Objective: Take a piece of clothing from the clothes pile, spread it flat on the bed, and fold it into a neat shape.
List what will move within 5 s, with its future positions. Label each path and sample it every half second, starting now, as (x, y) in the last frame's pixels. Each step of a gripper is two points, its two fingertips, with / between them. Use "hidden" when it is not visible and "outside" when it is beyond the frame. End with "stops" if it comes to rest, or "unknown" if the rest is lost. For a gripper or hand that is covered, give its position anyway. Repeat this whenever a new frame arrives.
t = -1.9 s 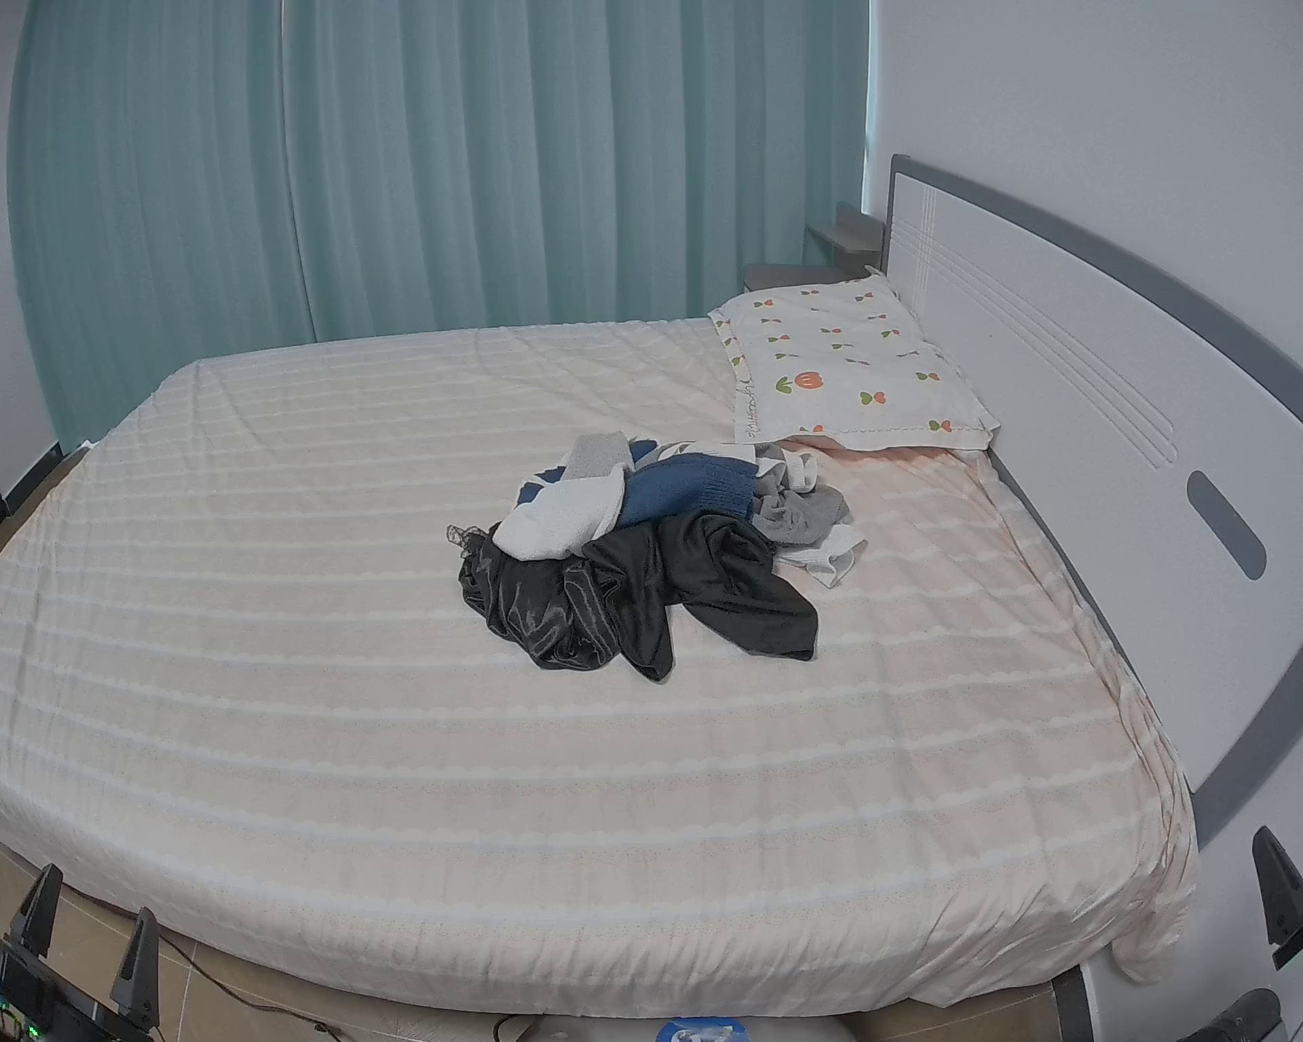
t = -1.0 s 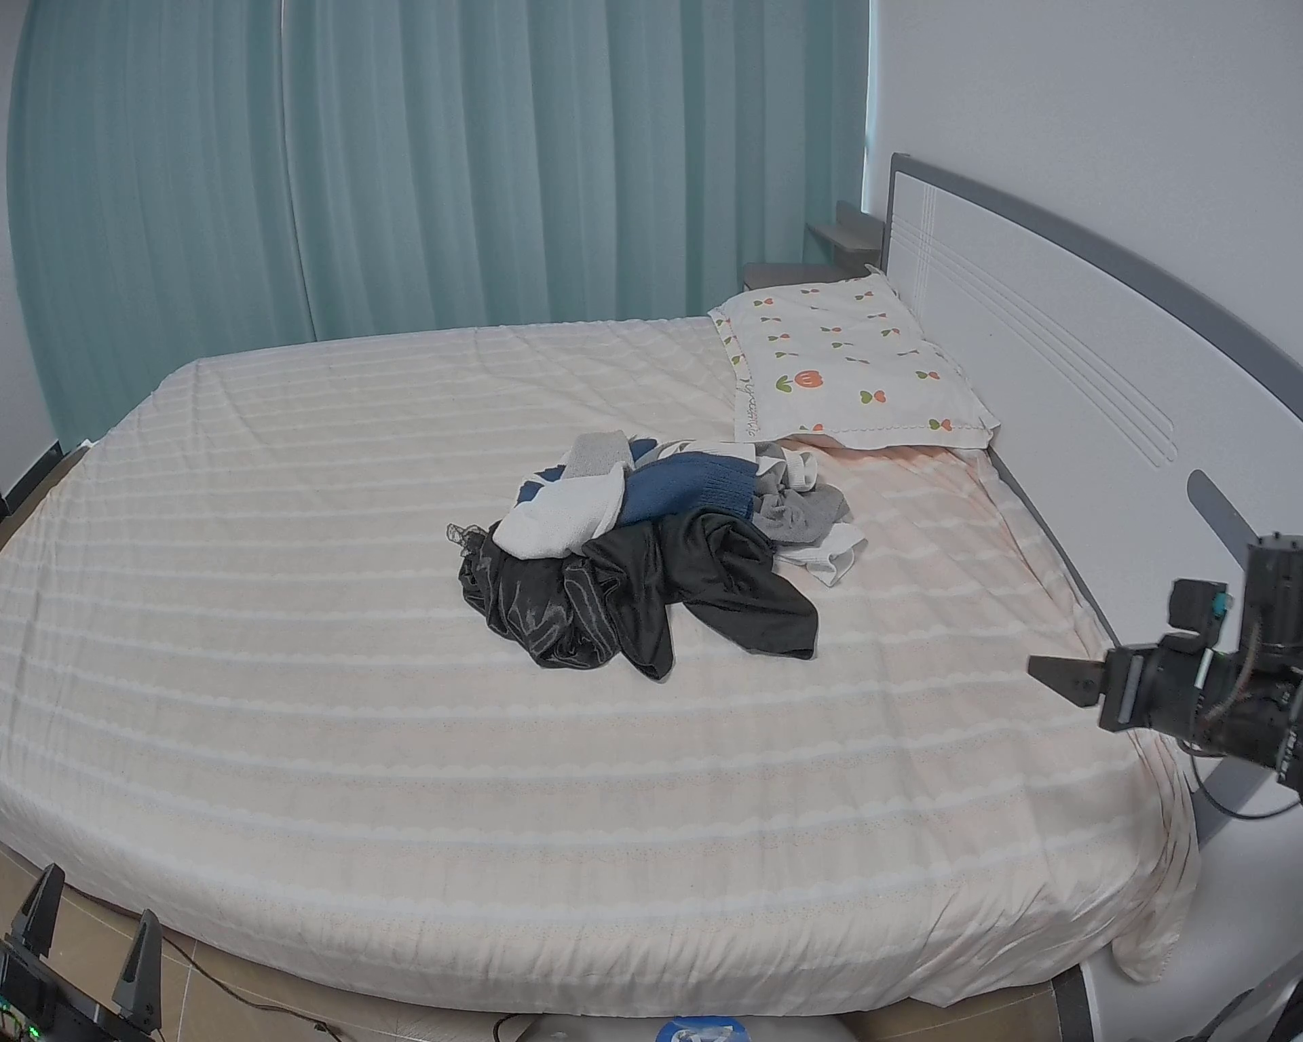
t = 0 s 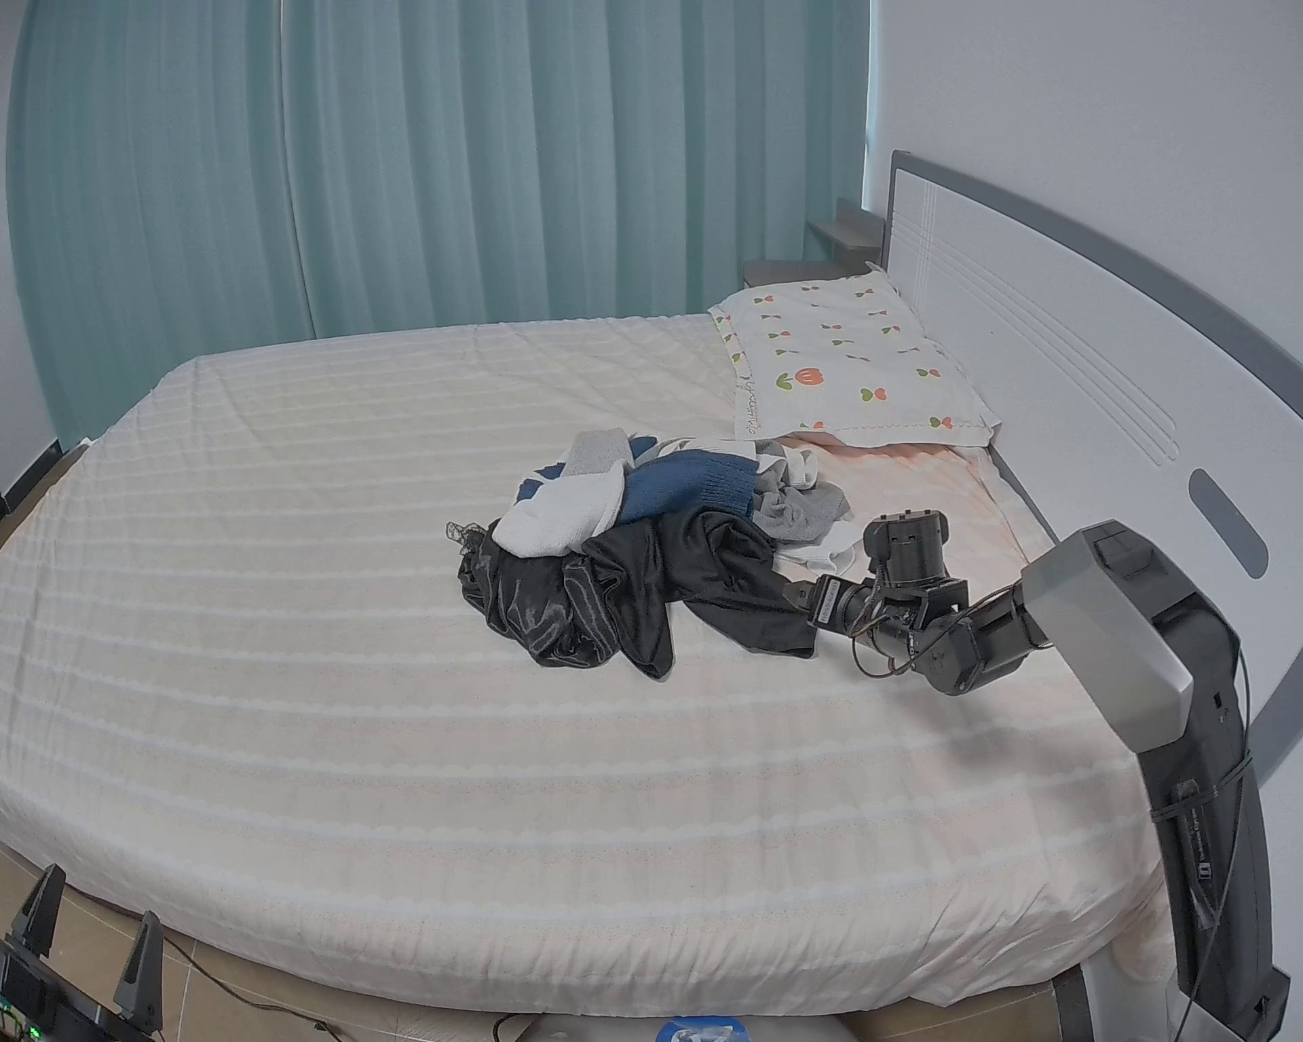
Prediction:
black T-shirt: (696, 576) (696, 576) (697, 577) (704, 586) (725, 617) (747, 647) (770, 679) (794, 716) (827, 779) (820, 779) (810, 771)
robot's left gripper: (61, 869)/(151, 915) (61, 869)/(151, 915) (60, 869)/(151, 915) (60, 869)/(151, 915) (52, 861)/(141, 906) (22, 735)/(99, 772) (215, 666)/(309, 670) (467, 656)/(566, 626) (577, 685)/(667, 653) (610, 698)/(690, 664) (601, 690)/(675, 655)
robot's right gripper: (793, 582)/(865, 605) (763, 602)/(831, 627) (791, 619)/(796, 621) (811, 655)/(816, 657) (849, 710)/(853, 712) (887, 753)/(891, 755) (915, 770)/(920, 772) (968, 824)/(972, 826) (1049, 923)/(1053, 924) (1037, 844)/(1041, 845) (993, 827)/(997, 829)

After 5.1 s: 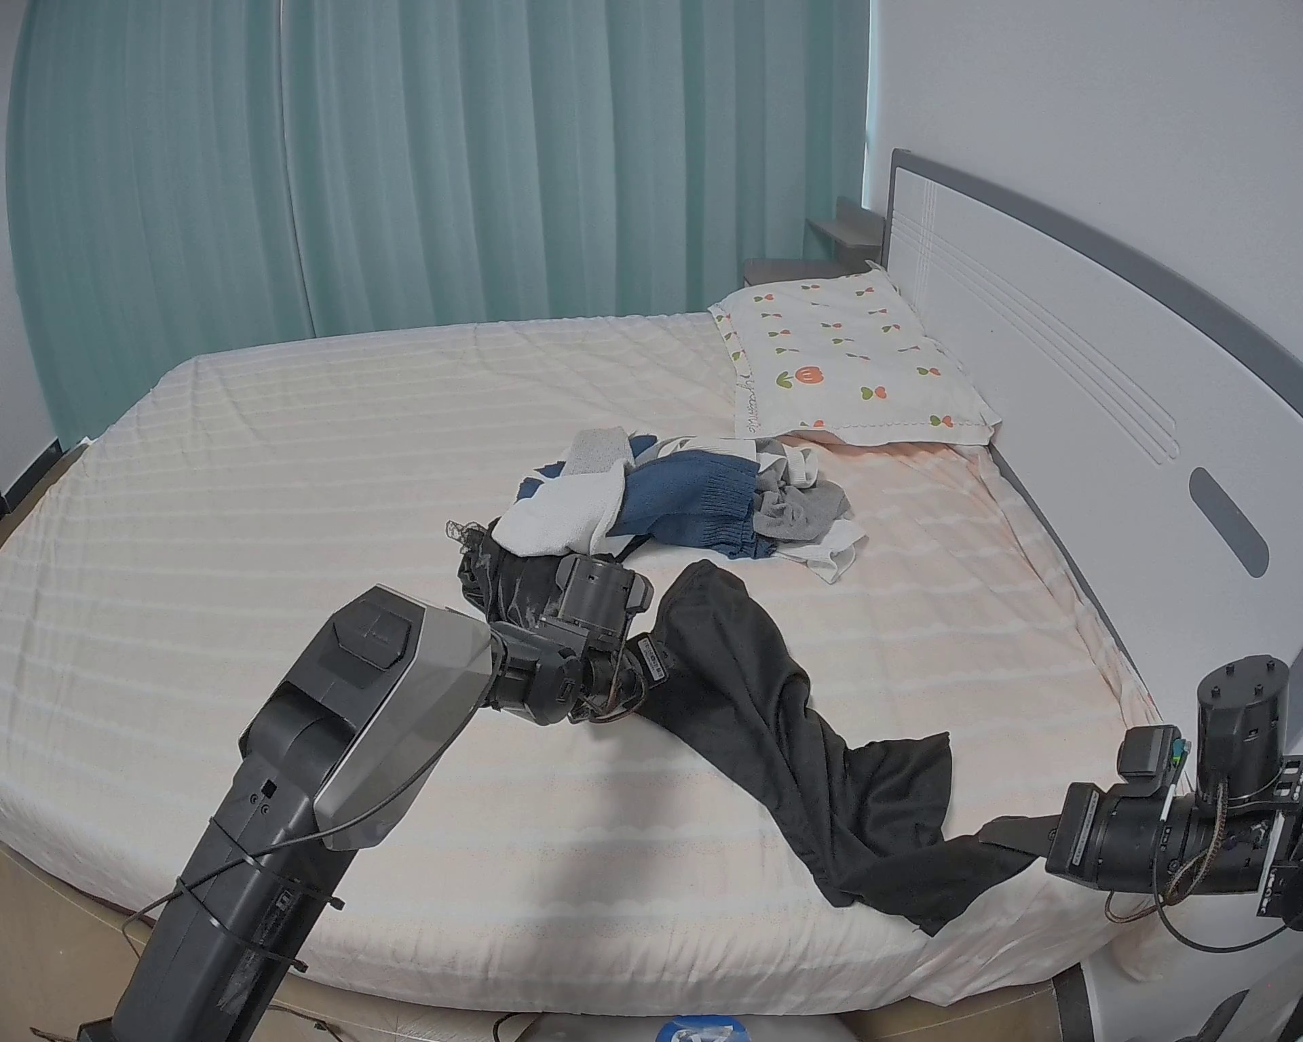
black T-shirt: (808, 769) (804, 773) (792, 761) (772, 749) (751, 728) (729, 746) (716, 727) (724, 723) (741, 723) (744, 738) (742, 748)
robot's left gripper: (607, 692)/(667, 662) (628, 701)/(632, 698) (616, 730)/(622, 727) (610, 692)/(615, 687) (537, 649)/(541, 643) (532, 699)/(535, 692) (525, 703)/(527, 697) (515, 693)/(517, 687) (504, 679)/(506, 673) (493, 679)/(495, 672) (482, 678)/(485, 672)
robot's right gripper: (987, 824)/(991, 826) (971, 821)/(976, 823) (951, 768)/(956, 771) (868, 590)/(872, 594) (852, 535)/(855, 539) (835, 639)/(839, 643) (835, 651)/(838, 655) (838, 620)/(841, 624) (834, 583)/(837, 587) (813, 581)/(817, 584) (802, 583)/(807, 586)

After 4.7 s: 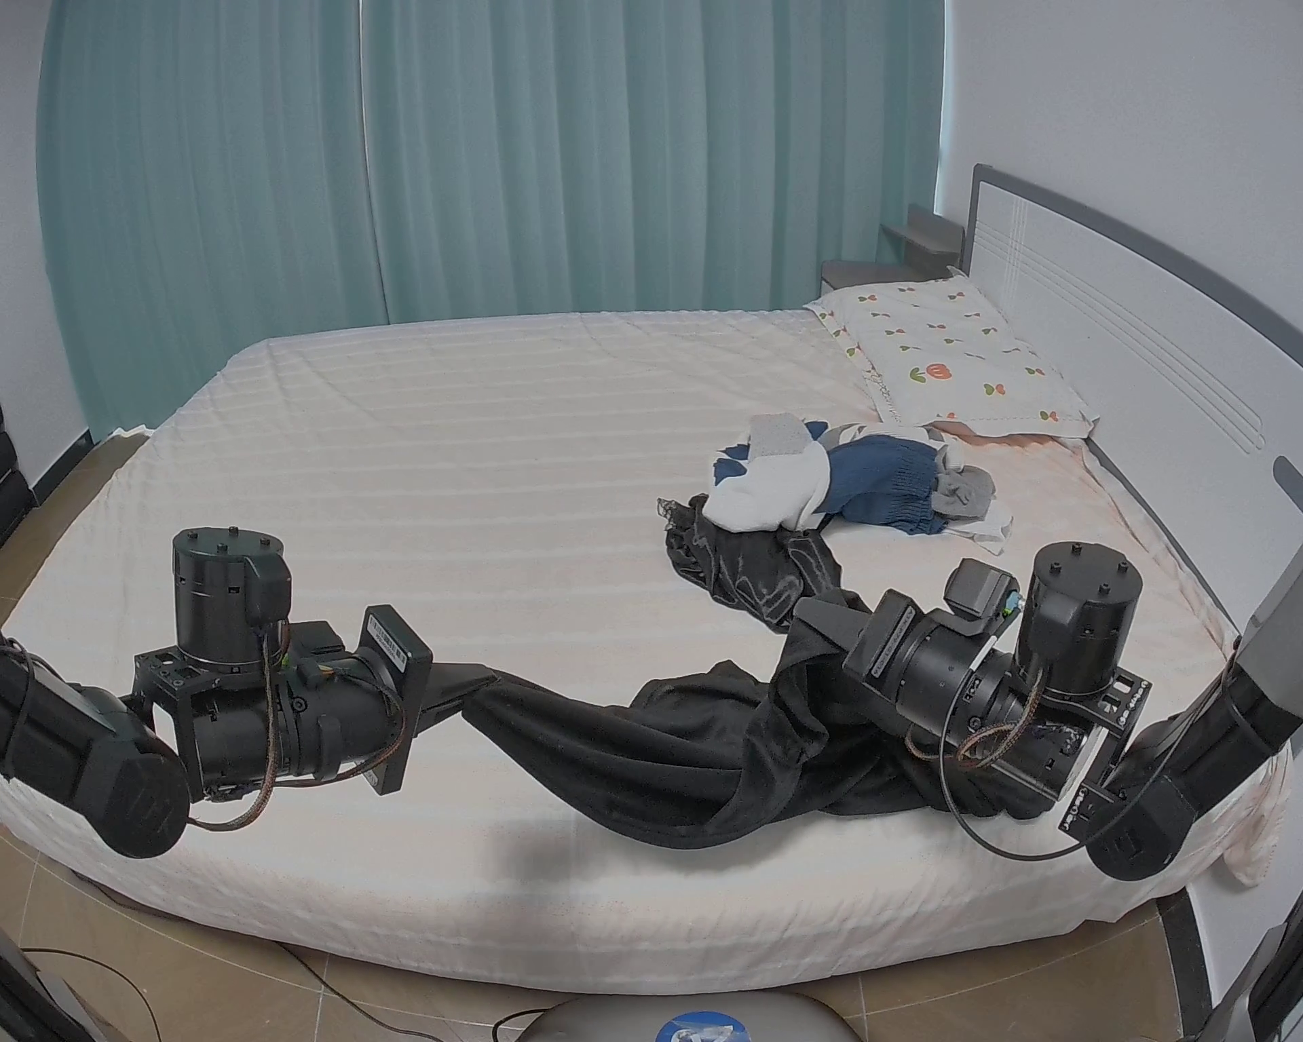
black T-shirt: (745, 745) (740, 750) (734, 756) (729, 761) (740, 773) (739, 785) (759, 757) (800, 706) (765, 659) (751, 670) (744, 696)
robot's left gripper: (491, 682)/(493, 675) (477, 673)/(479, 666) (458, 672)/(460, 665) (453, 679)/(455, 672) (465, 683)/(467, 676) (492, 779)/(496, 774) (452, 731)/(455, 724) (372, 509)/(374, 501) (413, 505)/(416, 498) (424, 469)/(427, 462) (465, 520)/(467, 514)
robot's right gripper: (806, 596)/(810, 599) (791, 576)/(796, 579) (753, 560)/(758, 564) (746, 560)/(751, 563) (799, 595)/(804, 598) (861, 653)/(866, 655) (1079, 518)/(1078, 524) (1154, 169)/(1154, 178) (993, 197)/(996, 203) (970, 192)/(973, 197) (924, 275)/(928, 279)

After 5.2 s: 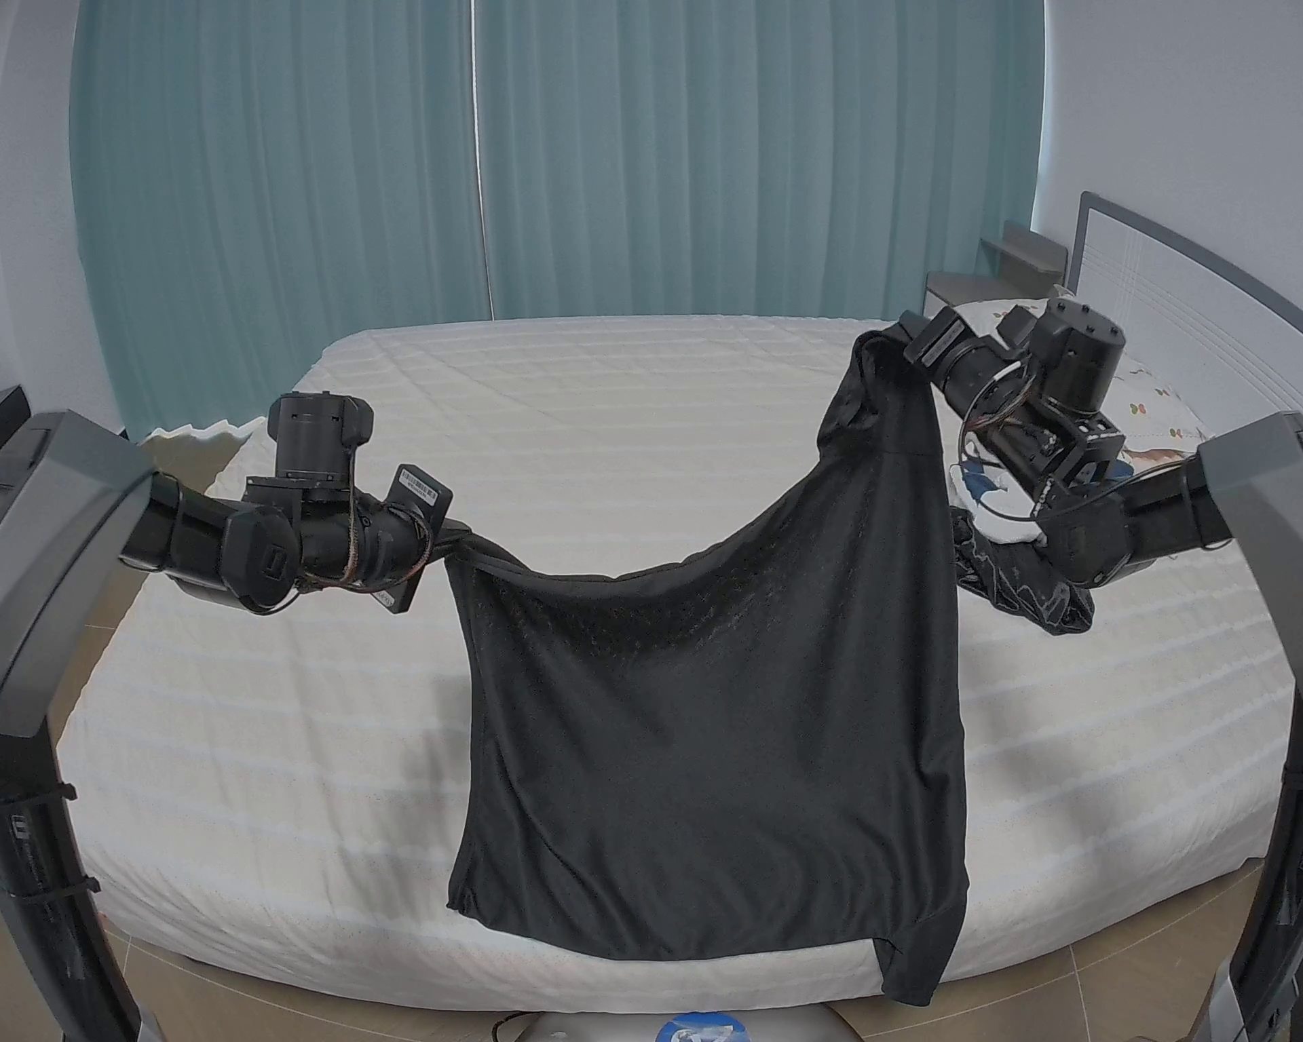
black T-shirt: (741, 706) (730, 763) (721, 777) (721, 777) (721, 777) (721, 777) (721, 777) (721, 777) (714, 776) (690, 784) (652, 792)
robot's left gripper: (467, 538)/(470, 532) (468, 576)/(499, 492) (457, 652)/(495, 573) (439, 716)/(483, 638) (427, 786)/(481, 714) (440, 820)/(517, 770) (454, 818)/(537, 779) (475, 819)/(520, 801) (456, 818)/(461, 816) (390, 826)/(394, 824) (313, 818)/(318, 817)
robot's right gripper: (910, 314)/(913, 318) (841, 426)/(900, 471) (893, 574)/(956, 608) (948, 511)/(998, 562) (961, 621)/(1010, 673) (950, 667)/(993, 724) (939, 679)/(983, 734) (937, 682)/(981, 737) (945, 681)/(988, 736) (952, 679)/(995, 734) (946, 689)/(989, 743)

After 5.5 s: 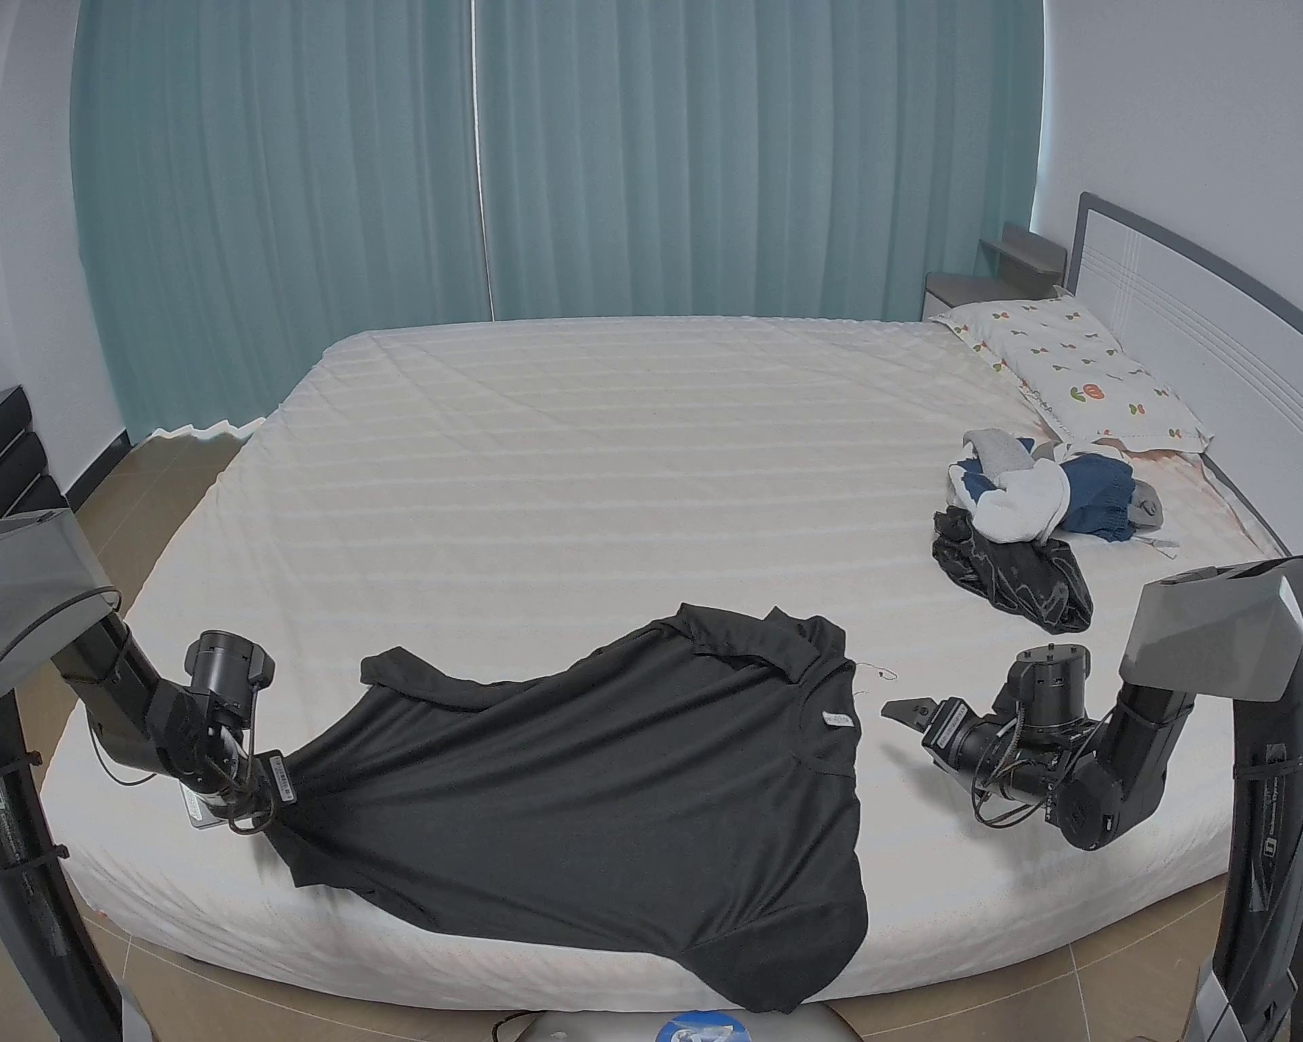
black T-shirt: (611, 800) (584, 804) (584, 804) (621, 780) (644, 765) (646, 765) (647, 765) (647, 765) (647, 765) (628, 747) (625, 751)
robot's left gripper: (251, 805)/(256, 804) (225, 800)/(230, 799) (240, 805)/(244, 804) (250, 815)/(254, 814) (316, 828)/(321, 827) (308, 835)/(369, 820) (303, 738)/(381, 696) (354, 703)/(422, 657) (385, 670)/(405, 653) (374, 548)/(376, 544) (366, 577)/(382, 528)
robot's right gripper: (889, 701)/(938, 751) (831, 706)/(886, 752) (797, 713)/(842, 746) (869, 675)/(872, 678) (957, 586)/(960, 589) (922, 604)/(970, 649) (928, 653)/(977, 709) (925, 697)/(972, 751) (917, 713)/(965, 765) (907, 732)/(959, 779) (891, 775)/(949, 812)

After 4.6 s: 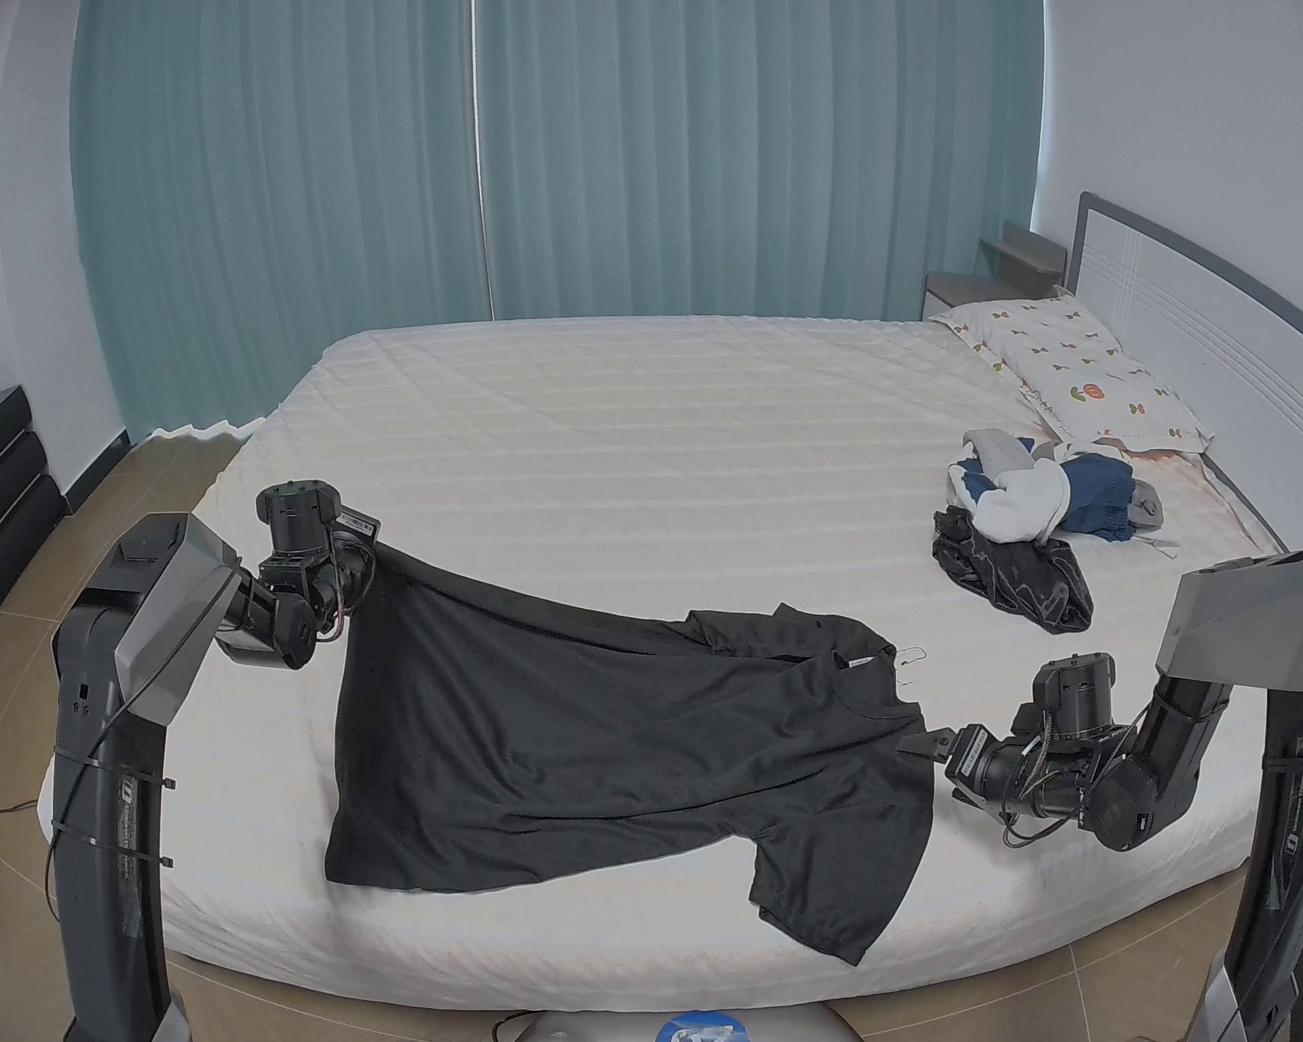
black T-shirt: (623, 743) (625, 753) (625, 753) (632, 755) (662, 761) (663, 762) (665, 763) (664, 766) (656, 781) (649, 798) (649, 798)
robot's left gripper: (370, 541)/(371, 537) (366, 592)/(387, 526) (352, 642)/(378, 565) (339, 730)/(369, 645) (349, 808)/(404, 741) (356, 883)/(436, 847) (395, 877)/(404, 874) (358, 885)/(363, 884) (306, 900)/(311, 900) (297, 905)/(322, 904) (295, 876)/(380, 849)
robot's right gripper: (903, 738)/(956, 784) (887, 789)/(947, 822) (879, 802)/(925, 823) (917, 826)/(921, 828) (995, 844)/(999, 845) (988, 850)/(991, 851) (986, 851)/(990, 851) (985, 858)/(989, 858) (980, 894)/(984, 893) (963, 909)/(982, 905) (933, 774)/(995, 797)

